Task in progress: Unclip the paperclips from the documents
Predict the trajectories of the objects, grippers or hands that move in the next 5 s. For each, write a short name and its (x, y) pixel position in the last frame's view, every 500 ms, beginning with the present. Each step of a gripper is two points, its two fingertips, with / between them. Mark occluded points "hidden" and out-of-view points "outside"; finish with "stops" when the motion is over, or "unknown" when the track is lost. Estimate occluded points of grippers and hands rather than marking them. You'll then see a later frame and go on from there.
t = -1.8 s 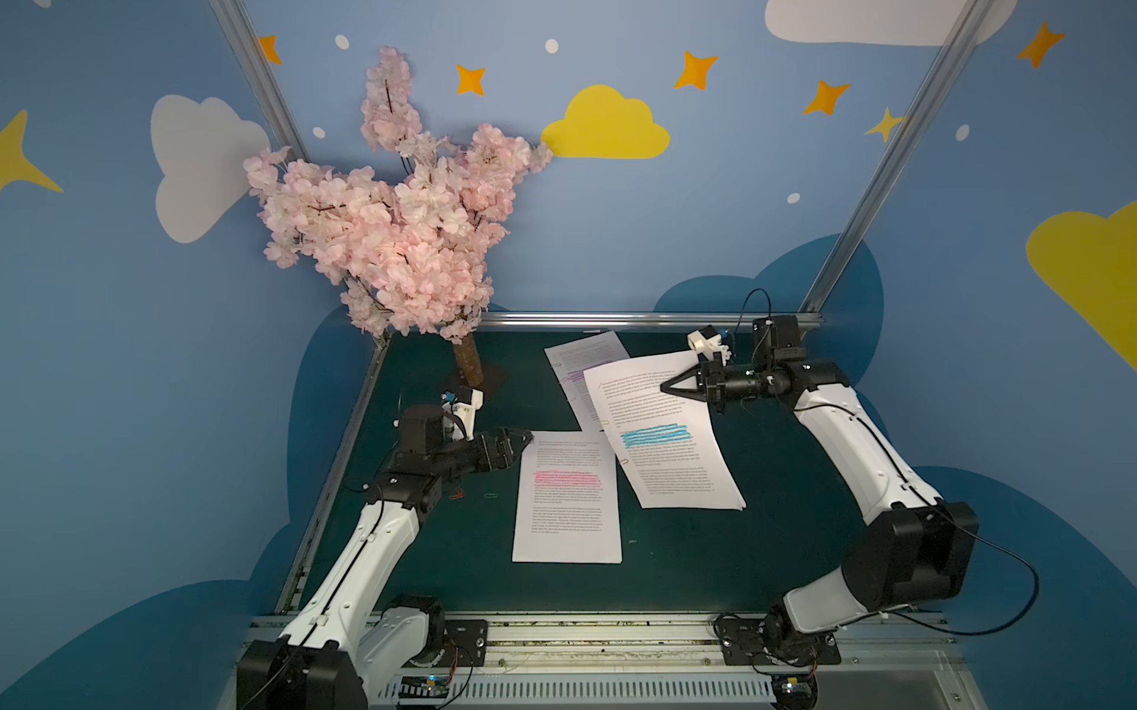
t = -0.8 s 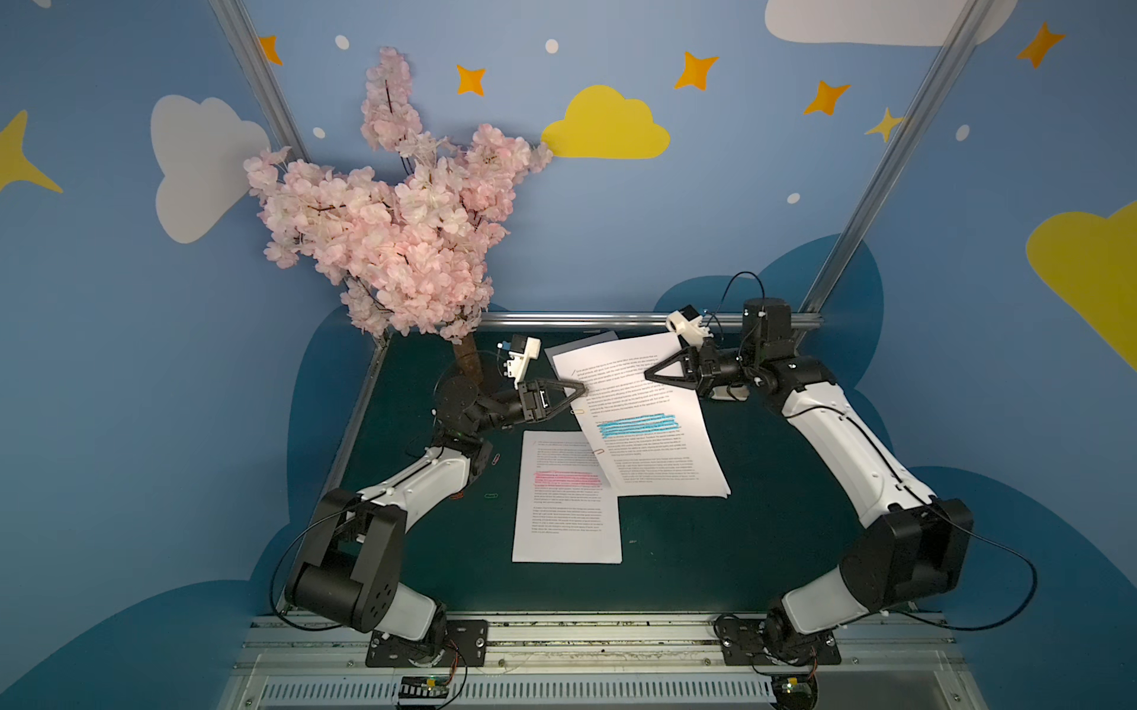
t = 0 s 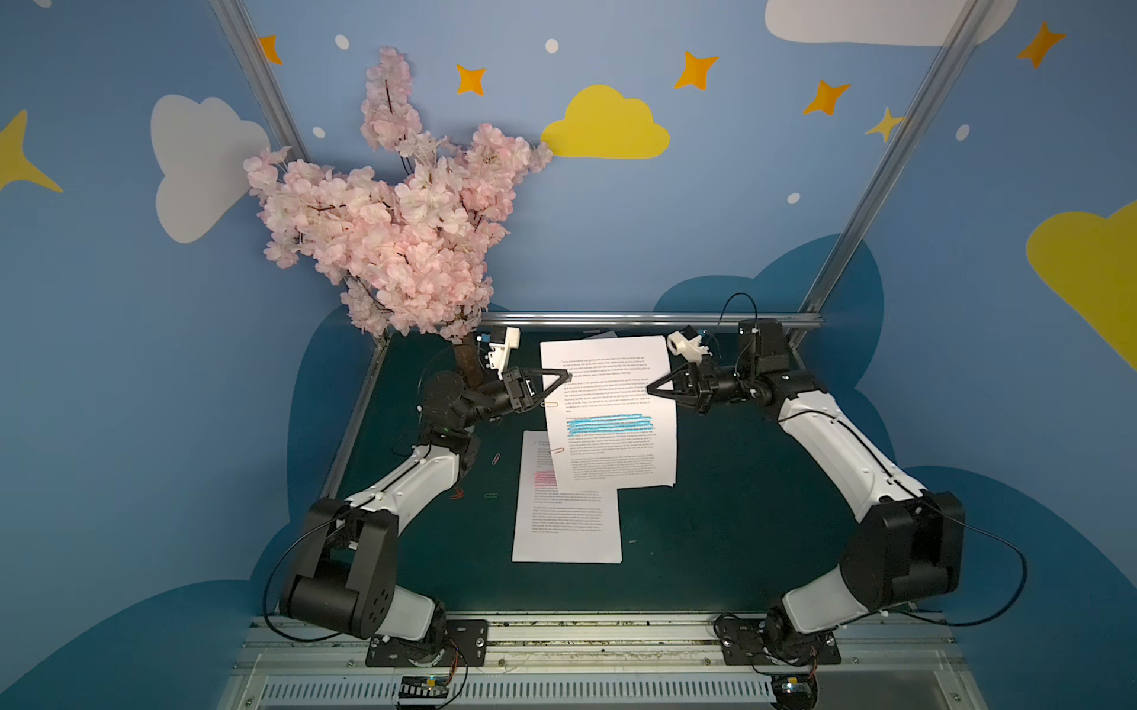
blue-highlighted document: (609, 414) (606, 406) (606, 406) (611, 398) (619, 391) (621, 390) (621, 390) (620, 390) (638, 398) (667, 406) (630, 409)
pale yellow paperclip: (549, 401) (545, 396) (543, 397) (548, 389) (556, 381) (558, 379) (558, 379) (558, 378) (565, 382) hidden hidden
red paperclip: (558, 449) (556, 442) (559, 442) (564, 435) (569, 426) (570, 425) (569, 426) (569, 427) (577, 430) hidden hidden
left gripper: (570, 375)/(568, 380) (561, 366)/(560, 371) (559, 363)/(557, 368) (560, 368)/(558, 374) (558, 375)/(556, 380) (556, 376)/(554, 382) (555, 376)/(553, 382) (555, 376)/(553, 382) (551, 379)/(549, 385) (550, 399)/(546, 408) (567, 393)/(560, 419)
right gripper: (647, 387)/(648, 392) (647, 385)/(648, 390) (645, 389)/(647, 393) (650, 383)/(652, 388) (658, 376)/(660, 381) (661, 377)/(663, 382) (661, 380)/(663, 386) (661, 384)/(663, 389) (672, 381)/(673, 384) (671, 378)/(673, 383) (634, 382)/(636, 387)

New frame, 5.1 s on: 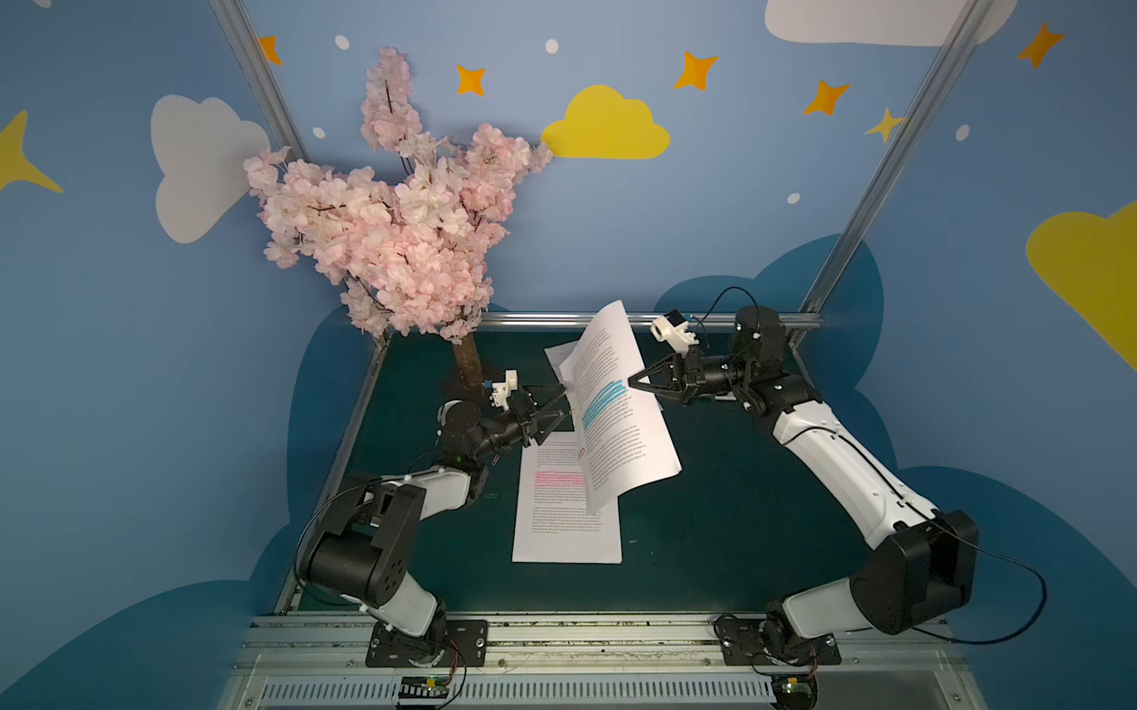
left gripper: (567, 389)/(563, 415) (567, 376)/(572, 403) (571, 375)/(575, 404) (574, 377)/(575, 399) (572, 381)/(570, 389) (569, 380)/(567, 387) (572, 380)/(570, 386) (573, 380)/(571, 386) (572, 381)/(570, 388) (573, 385)/(571, 392) (573, 393)/(571, 398)
right gripper: (627, 380)/(629, 385) (615, 375)/(616, 378) (611, 372)/(613, 377) (619, 373)/(620, 378) (639, 381)/(641, 386) (651, 389)/(653, 392) (658, 388)/(659, 391) (662, 385)/(664, 390) (665, 384)/(667, 389) (668, 386)/(670, 390) (675, 384)/(677, 390)

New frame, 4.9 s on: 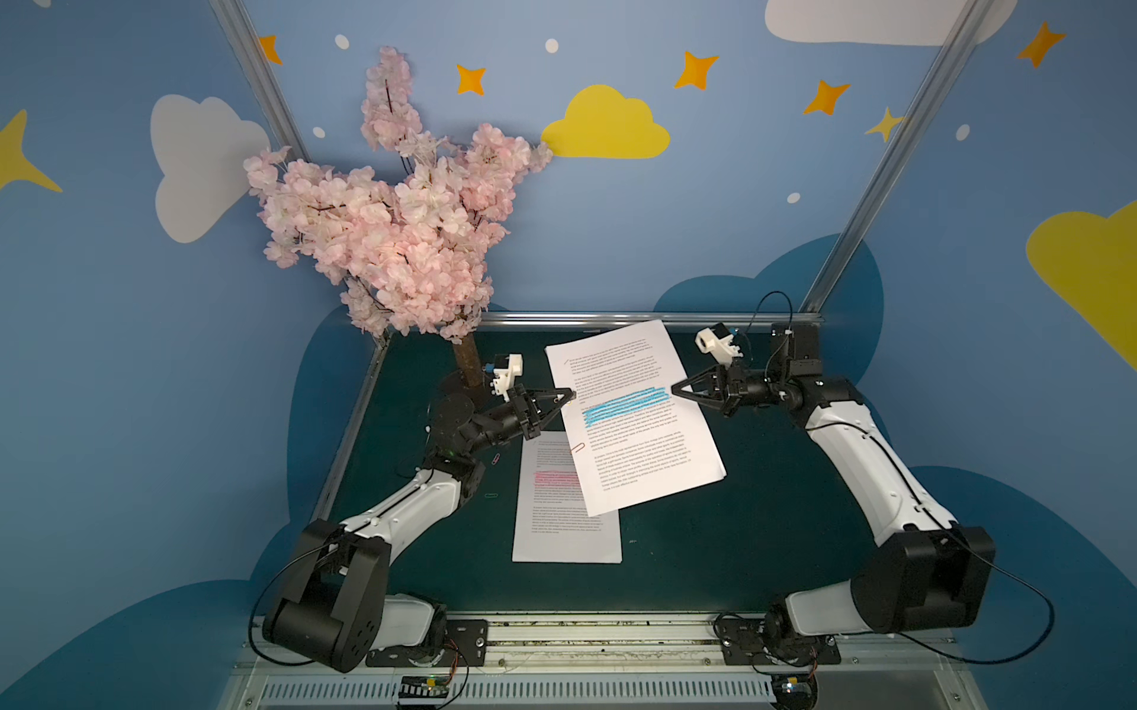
blue-highlighted document: (633, 415) (656, 403) (679, 405) (680, 424) (670, 427) (654, 428) (629, 417) (622, 410) (622, 408) (629, 405) (636, 408)
pale yellow paperclip: (567, 398) (563, 401) (544, 419) (487, 492) (488, 493) (489, 493) hidden hidden hidden hidden hidden
red paperclip: (579, 446) (602, 437) (640, 446) hidden hidden hidden (602, 467) hidden hidden hidden hidden
left gripper: (576, 392)/(574, 398) (563, 394)/(561, 399) (544, 414)/(542, 419) (483, 486)/(480, 493) (501, 458)/(492, 471) (531, 433)/(517, 453) (582, 418)/(573, 449) (590, 403)/(588, 439) (587, 395)/(586, 433) (585, 390)/(584, 421) (594, 399)/(593, 421)
right gripper: (672, 387)/(673, 392) (688, 375)/(689, 380) (695, 375)/(696, 380) (684, 394)/(686, 399) (674, 397)/(676, 401) (660, 398)/(661, 402) (636, 389)/(638, 394) (630, 382)/(632, 386) (637, 383)/(638, 387) (654, 384)/(656, 388) (666, 387)/(668, 390)

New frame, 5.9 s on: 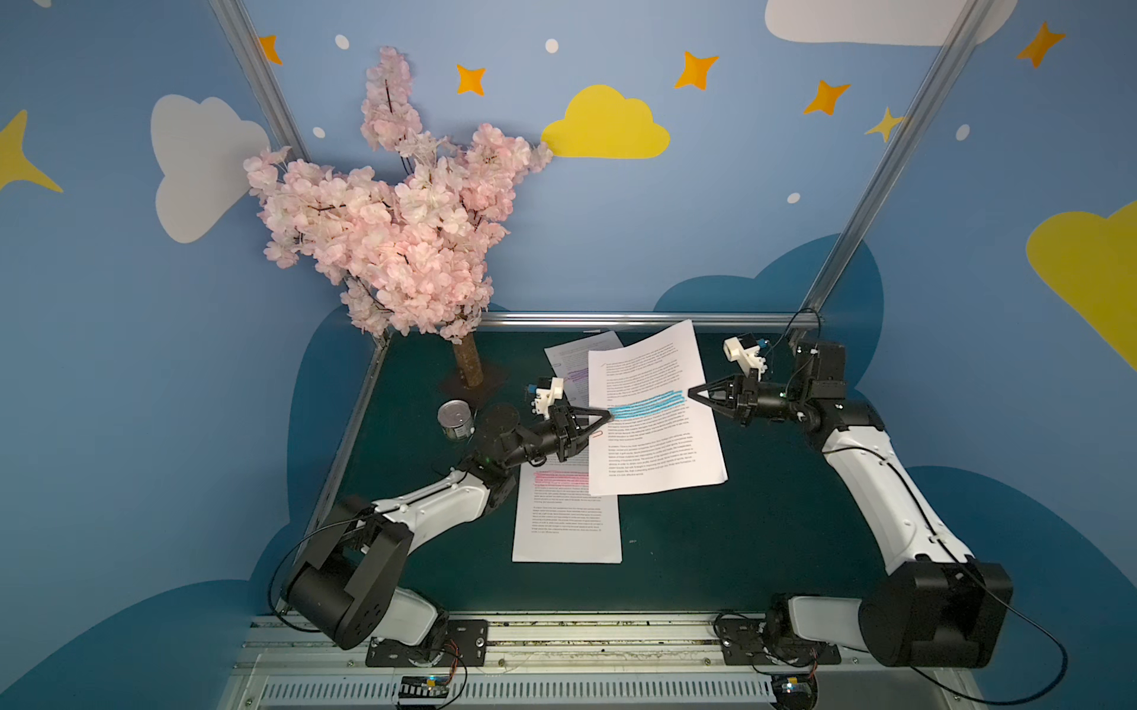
blue-highlighted document: (650, 414) (652, 415) (653, 415) (654, 414) (654, 415) (656, 415) (667, 412) (679, 409) (659, 403) (647, 395) (649, 394)
red paperclip: (597, 431) (598, 431) (599, 431) (599, 432) (598, 433) (601, 434) (621, 439) (640, 443) (631, 446) hidden hidden
left gripper: (611, 414)/(609, 421) (614, 421)/(612, 427) (613, 425)/(611, 431) (611, 430)/(609, 435) (611, 431)/(609, 437) (610, 431)/(607, 438) (613, 429)/(604, 443) (616, 426)/(601, 448) (613, 415)/(608, 442) (615, 404)/(612, 429) (615, 401)/(614, 428)
right gripper: (688, 392)/(689, 396) (689, 394)/(691, 397) (692, 392)/(694, 398) (693, 393)/(695, 398) (695, 394)/(696, 398) (695, 395)/(697, 398) (696, 389)/(697, 393) (696, 382)/(698, 388) (668, 379)/(670, 384) stops

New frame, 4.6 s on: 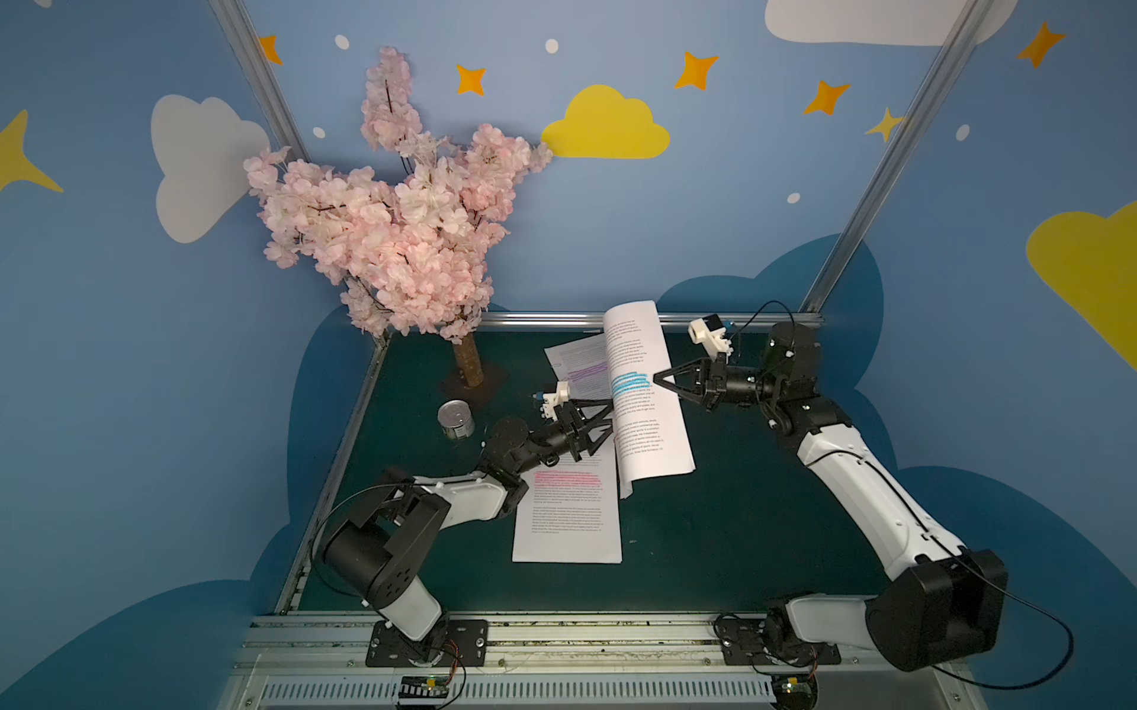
blue-highlighted document: (645, 394) (650, 394) (654, 396) (661, 408) (660, 411) (661, 412) (661, 410) (660, 410) (660, 410) (664, 413) (669, 412)
left gripper: (615, 403)/(613, 428) (615, 401)/(613, 429) (615, 403)/(609, 430) (615, 406)/(604, 428) (616, 416)/(612, 424) (618, 427)/(616, 432) (615, 428)/(613, 433) (613, 427)/(612, 432) (611, 426)/(609, 432) (608, 429)/(607, 434) (601, 427)/(599, 432)
right gripper: (654, 376)/(656, 382) (662, 377)/(664, 380) (672, 380)/(673, 383) (689, 382)/(691, 387) (691, 384)/(693, 389) (694, 385)/(696, 390) (696, 387)/(698, 392) (697, 389)/(699, 393) stops

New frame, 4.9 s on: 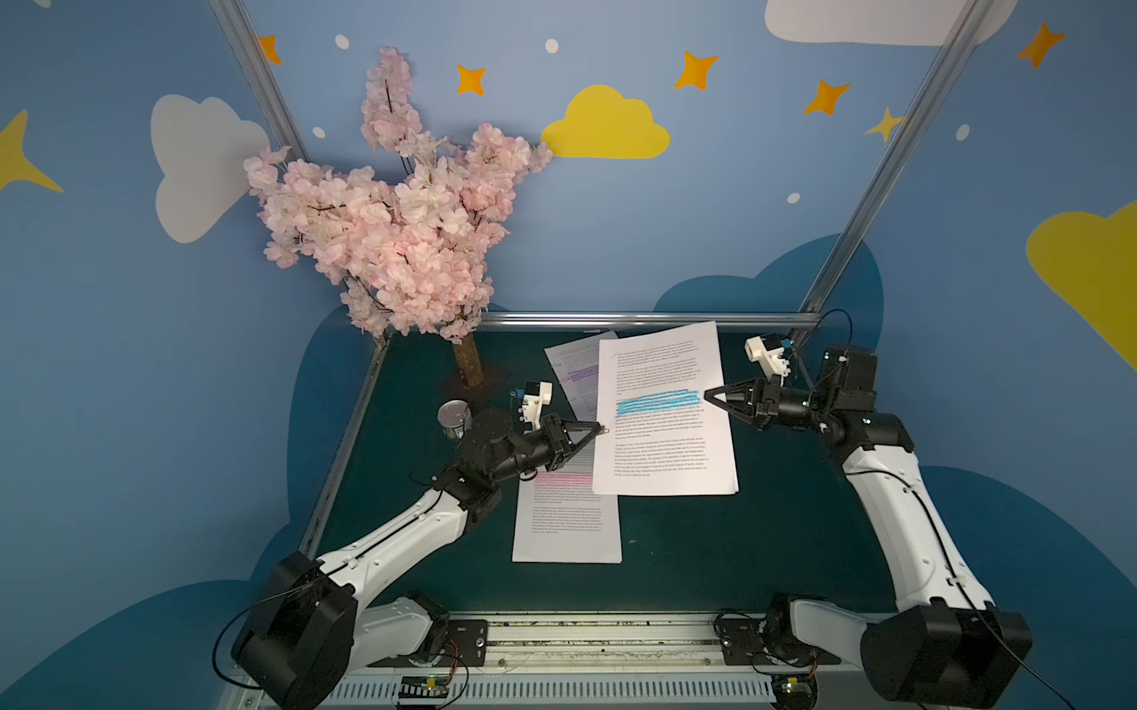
blue-highlighted document: (663, 412) (710, 410) (696, 420) (706, 436) (724, 453) (742, 470) stops
red paperclip: (600, 430) (590, 436) (497, 470) (472, 476) (467, 473) (461, 471) (460, 470) hidden hidden hidden hidden
small pale brush: hidden (712, 392) (712, 392) (712, 392) (712, 392) (712, 392) (712, 392) (712, 392) (714, 396) (721, 413) (718, 415)
left gripper: (602, 426)/(600, 431) (591, 432)/(590, 438) (500, 466)/(497, 473) (484, 464)/(478, 474) (490, 450)/(480, 466) (496, 437)/(483, 458) (567, 390)/(561, 405) (597, 380)/(593, 394) (608, 382)/(602, 394) stops
right gripper: (704, 394)/(705, 398) (713, 388)/(715, 393) (711, 398)/(713, 402) (729, 406)/(737, 415) (751, 412)/(768, 427) (774, 418)/(799, 439) (668, 382)/(686, 392) (656, 382)/(672, 394) (649, 385)/(668, 399) stops

